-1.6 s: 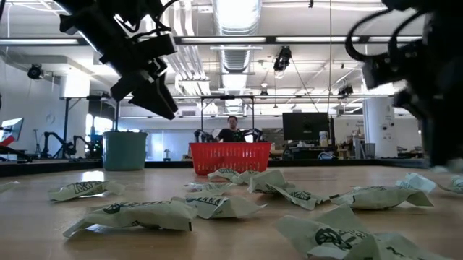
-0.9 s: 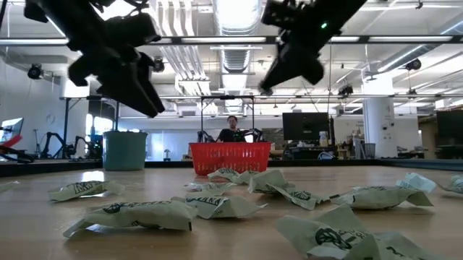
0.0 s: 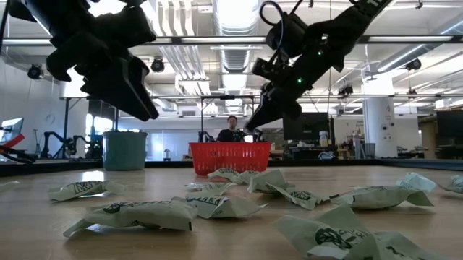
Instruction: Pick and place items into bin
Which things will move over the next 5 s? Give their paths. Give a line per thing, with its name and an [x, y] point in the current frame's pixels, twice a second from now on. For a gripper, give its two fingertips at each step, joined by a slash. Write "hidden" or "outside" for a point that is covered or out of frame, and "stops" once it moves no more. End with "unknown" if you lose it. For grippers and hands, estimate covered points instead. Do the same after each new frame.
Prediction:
white printed snack packet: [86, 190] [86, 190] [86, 190] [85, 190] [82, 190] [82, 186] [128, 149] [171, 117] [188, 124] [204, 131] [213, 135]
robot's left gripper: [155, 116]/[149, 118] [137, 135]/[120, 131] [132, 161]/[111, 159] [128, 180]/[110, 182] [111, 191]/[98, 193] [101, 192]/[101, 192] [150, 140]/[150, 140] [185, 108]/[185, 108] [212, 118]/[212, 118] [216, 124]/[216, 124] [220, 123]/[219, 128]
robot's right gripper: [248, 128]/[248, 127] [253, 118]/[251, 115] [271, 114]/[269, 113] [278, 113]/[275, 112] [280, 112]/[278, 111] [283, 114]/[280, 113] [304, 124]/[301, 125] [319, 123]/[317, 126] [331, 115]/[328, 119] [327, 111]/[324, 116] [326, 111]/[323, 115]

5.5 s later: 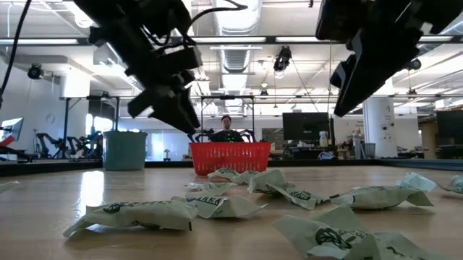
white printed snack packet: [416, 183] [416, 183] [412, 184] [407, 186] [422, 185] [420, 184] [407, 184] [394, 184] [380, 182] [307, 125] [254, 101]
robot's left gripper: [196, 127]/[192, 132] [160, 132]/[150, 138] [151, 110]/[140, 114] [150, 111]/[138, 114] [150, 112]/[138, 115] [150, 112]/[138, 115] [150, 112]/[138, 115] [149, 113]/[137, 116] [144, 120]/[132, 125] stops
robot's right gripper: [346, 107]/[339, 115] [387, 151]/[373, 154] [405, 191]/[389, 189] [406, 193]/[393, 191] [410, 181]/[390, 181] [404, 181]/[384, 181] [406, 190]/[389, 189] [398, 203]/[390, 200] [384, 196]/[384, 196] [306, 123]/[306, 123] [254, 95]/[254, 95]

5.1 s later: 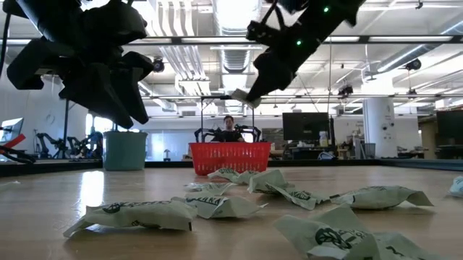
robot's left gripper: [144, 120]/[133, 124] [148, 117]/[137, 120] [130, 130]/[116, 130] [78, 126]/[43, 121] [47, 167]/outside [36, 177]/outside [20, 207]/outside outside outside [19, 171]/outside outside
robot's right gripper: [249, 99]/[249, 99] [251, 118]/[251, 117] [251, 115]/[253, 113] [266, 106]/[265, 106] [267, 105]/[266, 105] [267, 105]/[266, 105] [267, 105]/[266, 106] [268, 106]/[267, 106] [268, 106]/[267, 107] [269, 108]/[269, 108] [270, 110]/[270, 110]

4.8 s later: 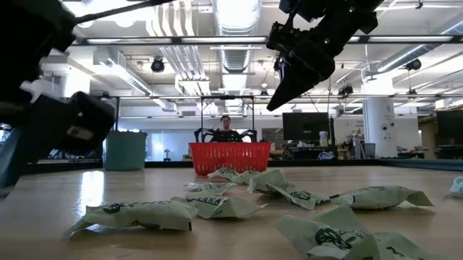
white printed snack packet: [1, 193] hidden hidden [31, 189] [155, 111] [193, 112] [214, 123] hidden hidden hidden hidden
robot's left gripper: outside outside outside [61, 189]/[61, 189] [178, 105]/[178, 105] [211, 96]/[211, 96] [227, 130]/[227, 130] [229, 126]/[229, 130] [192, 101]/[188, 101] [156, 91]/[145, 89] [144, 110]/[131, 110]
robot's right gripper: [270, 109]/[269, 110] [270, 110]/[270, 110] [270, 110]/[270, 110] [270, 110]/[270, 110] [270, 110]/[270, 110] [310, 132]/[309, 132] [314, 134]/[313, 134] [311, 132]/[310, 132] [340, 144]/[338, 145] [415, 147]/[410, 150] [438, 135]/[432, 139]

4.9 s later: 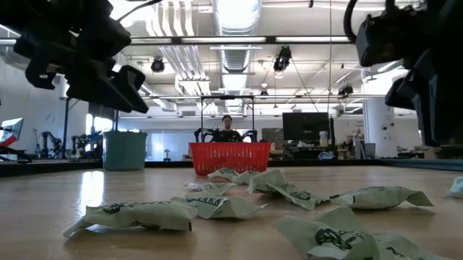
white printed snack packet: [459, 187] [459, 187] [459, 187] [459, 187] [458, 187] [453, 186] [438, 174] [366, 125] [290, 96] [257, 95] [245, 108]
robot's left gripper: [145, 108]/[132, 108] [144, 109]/[130, 109] [144, 109]/[130, 109] [144, 109]/[130, 109] [144, 109]/[130, 109] [142, 112]/[128, 112] [140, 115]/[126, 115] [146, 108]/[132, 108] [160, 91]/[150, 91] [169, 82]/[167, 83] [169, 105]/[166, 107]
robot's right gripper: [442, 141]/[435, 144] outside outside outside outside outside outside [357, 117]/[357, 117] [290, 93]/[290, 93] [251, 92]/[251, 92] [245, 111]/[245, 111]

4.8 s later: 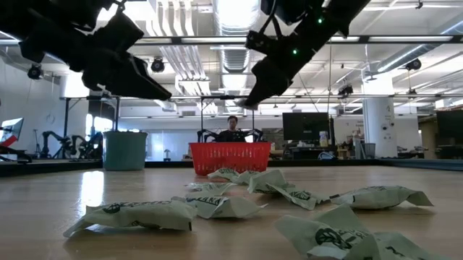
white printed snack packet: [245, 103] [244, 116] [243, 126] hidden hidden hidden hidden hidden hidden hidden hidden
robot's left gripper: [169, 95]/[166, 96] [169, 110]/[166, 112] [169, 109]/[166, 110] [138, 134]/[124, 131] [152, 127]/[137, 125] [207, 151]/[203, 155] [217, 169]/[215, 172] [216, 170]/[215, 172] [216, 170]/[215, 173] [213, 174]/[212, 176] [211, 174]/[211, 175]
robot's right gripper: [248, 105]/[248, 105] [244, 121]/[244, 121] [241, 125]/[241, 125] [244, 122]/[246, 120] [254, 116]/[254, 115] [263, 122]/[263, 121] [268, 118]/[267, 118] stops

